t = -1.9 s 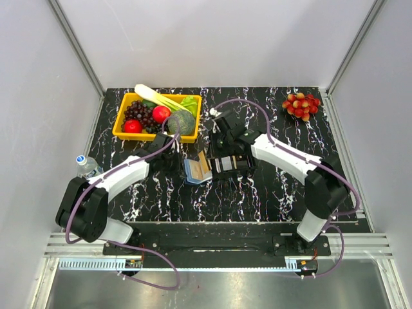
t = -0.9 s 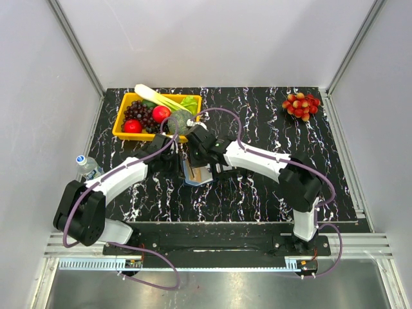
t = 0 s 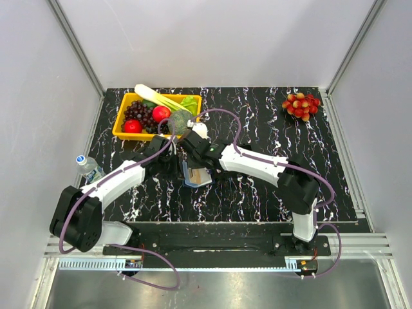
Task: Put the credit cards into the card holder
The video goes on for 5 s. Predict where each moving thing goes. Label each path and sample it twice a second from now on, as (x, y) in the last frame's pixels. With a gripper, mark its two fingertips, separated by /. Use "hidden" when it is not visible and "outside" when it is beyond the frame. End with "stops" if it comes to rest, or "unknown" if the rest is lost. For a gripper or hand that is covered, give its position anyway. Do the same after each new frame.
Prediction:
gold credit card with black stripe: (191, 173) (190, 173) (189, 171) (189, 169) (190, 170) (189, 173) hidden (202, 176) (197, 172) (196, 174) (196, 176)
left gripper: (184, 178)/(182, 174) (184, 178)/(182, 174) (184, 178)/(182, 174) (184, 178)/(182, 174) (184, 178)/(181, 175) (183, 179)/(181, 175) (182, 181)/(180, 177) (180, 183)/(178, 180) (179, 185)/(177, 181) stops
right gripper: (190, 169)/(194, 168) (188, 168)/(192, 168) (188, 166)/(192, 166) (187, 165)/(191, 164) (188, 167)/(192, 166) (188, 169)/(192, 169) (191, 170)/(195, 169) (201, 170)/(204, 169) (201, 168)/(204, 166) (200, 170)/(202, 171) (200, 172)/(202, 174)

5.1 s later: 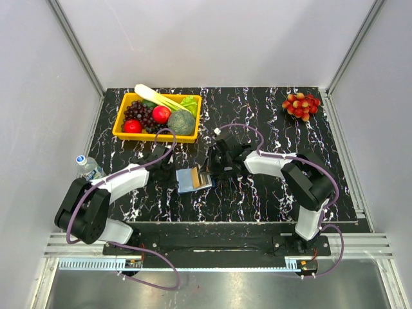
gold credit card with black stripe: (196, 176) (200, 176) (199, 174) (198, 176) (196, 177) (196, 177) (195, 178) (193, 178) (190, 179) (188, 180) (186, 181)
right gripper: (200, 172)/(202, 174) (203, 171)/(206, 174) (203, 169)/(205, 172) (201, 172)/(204, 174) (200, 172)/(203, 174) (200, 172)/(202, 174) (199, 172)/(202, 174) (198, 173)/(200, 174) (195, 173)/(198, 175) (192, 176)/(196, 177) (190, 179)/(195, 180)

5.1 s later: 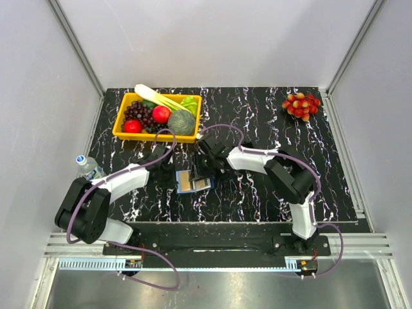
right gripper: (190, 180)/(195, 180) (189, 179)/(195, 180) (189, 180)/(194, 180) (199, 168)/(205, 169) (210, 156)/(216, 157) (213, 156)/(219, 157) stops

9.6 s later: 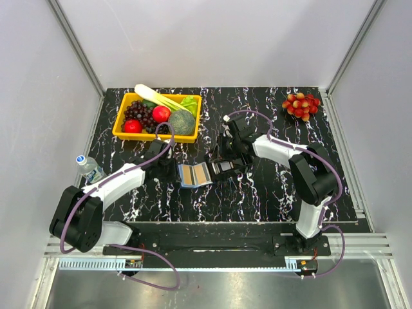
black card tray: (229, 164) (230, 164) (231, 163) (232, 163) (233, 163) (234, 162) (235, 162) (236, 161) stops
left gripper: (181, 182)/(178, 178) (184, 180)/(182, 176) (187, 179)/(185, 175) (190, 177)/(188, 173) (193, 176)/(192, 172) (196, 174)/(195, 170) (199, 173)/(199, 169) (203, 171)/(202, 168) (206, 170)/(205, 166) (209, 168)/(209, 165) (212, 167)/(212, 163)
right gripper: (210, 160)/(220, 159) (211, 159)/(220, 159) (212, 158)/(221, 159) (212, 158)/(222, 158) (213, 157)/(223, 158) (214, 157)/(224, 158) (215, 156)/(225, 158) (216, 155)/(225, 158) stops

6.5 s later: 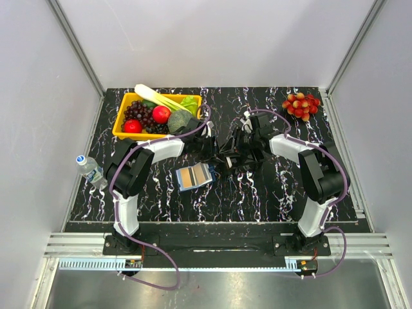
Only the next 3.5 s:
right gripper: (221, 152)/(230, 156) (223, 153)/(233, 157) (227, 154)/(235, 158) (228, 154)/(236, 158) (224, 154)/(232, 157) (220, 152)/(230, 155) (221, 147)/(232, 150) (222, 144)/(233, 147)

